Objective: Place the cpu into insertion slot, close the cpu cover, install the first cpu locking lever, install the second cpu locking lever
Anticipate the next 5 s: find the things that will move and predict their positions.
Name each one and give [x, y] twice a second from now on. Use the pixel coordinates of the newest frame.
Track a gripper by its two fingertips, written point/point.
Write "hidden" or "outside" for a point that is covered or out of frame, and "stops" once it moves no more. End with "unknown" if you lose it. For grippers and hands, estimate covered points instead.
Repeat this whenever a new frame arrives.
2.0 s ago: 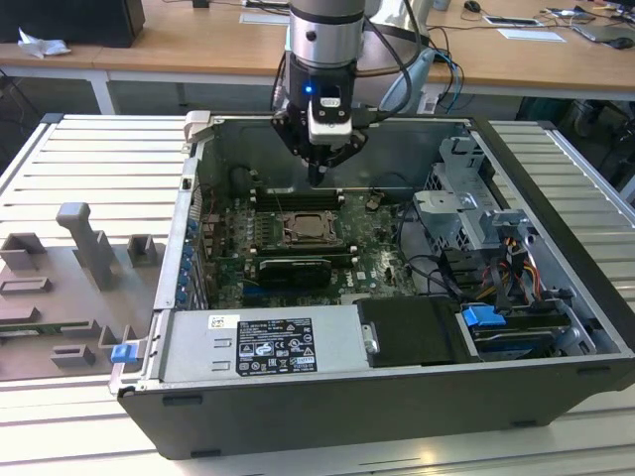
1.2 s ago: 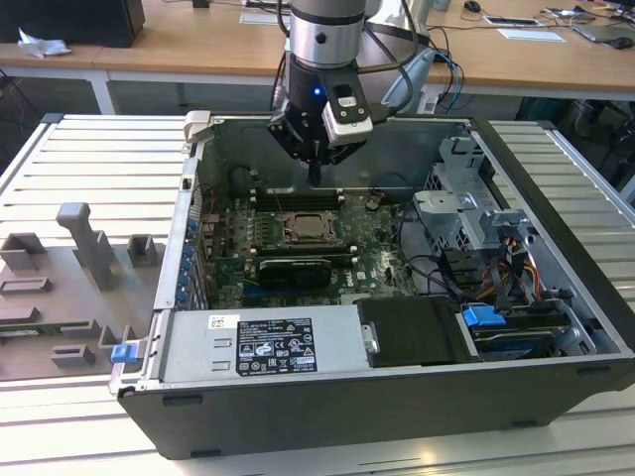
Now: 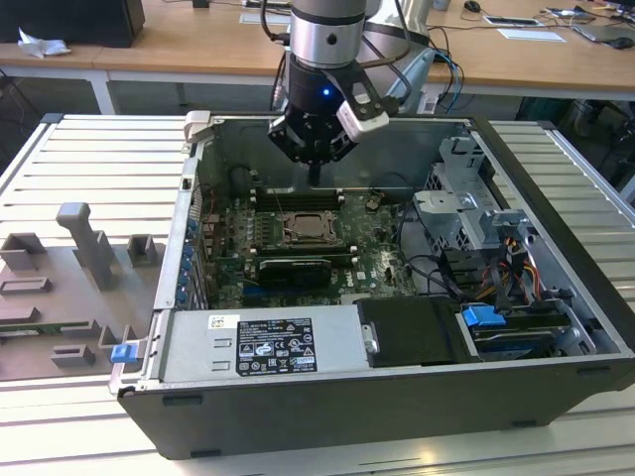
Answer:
gripper: [313, 184]/[313, 184] [313, 185]/[312, 185] [302, 185]/[302, 185] [292, 187]/[291, 187] [284, 192]/[284, 192] [283, 194]/[283, 195] [282, 195]/[281, 195] [280, 196]/[280, 196] [275, 198]/[274, 198] [265, 200]/[264, 200] [257, 201]/[257, 201]

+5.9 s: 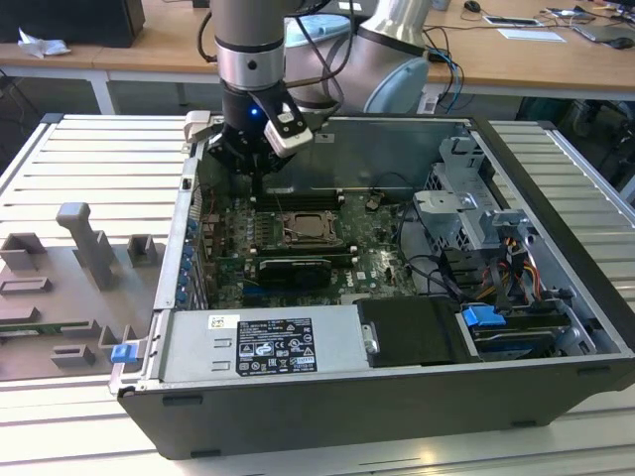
metal cpu locking lever: [278, 201] [278, 201] [278, 201] [279, 201] [280, 200] [284, 201] [289, 202] [294, 203] [299, 204] stops
gripper: [259, 193]/[258, 193] [264, 192]/[263, 192] [266, 192]/[265, 192] [268, 192]/[268, 192] [272, 192]/[271, 192] [278, 192]/[278, 192] [288, 193]/[288, 193] [296, 193]/[296, 193] stops

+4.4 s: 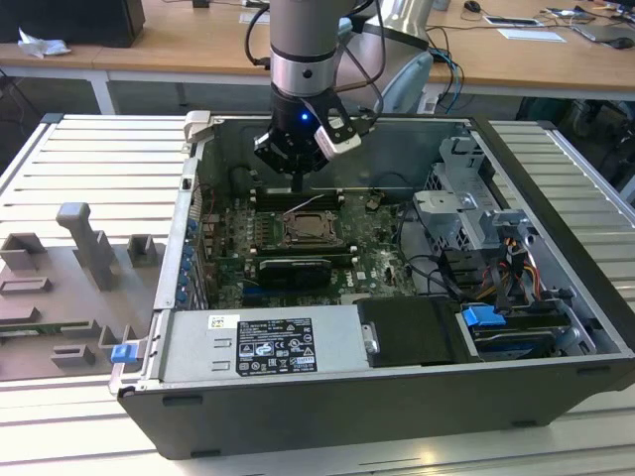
gripper: [297, 191]/[296, 191] [297, 191]/[296, 191] [297, 192]/[297, 192] [301, 194]/[301, 194] [302, 197]/[301, 197] [302, 198]/[301, 198] stops

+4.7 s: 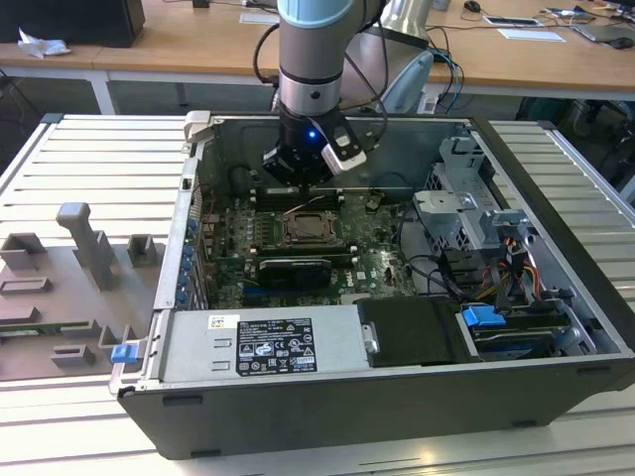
gripper: [303, 202]/[302, 202] [304, 202]/[304, 203] [305, 202]/[304, 203] [306, 202]/[306, 203] [309, 203]/[308, 203] [312, 203]/[311, 203] [315, 204]/[315, 204] stops

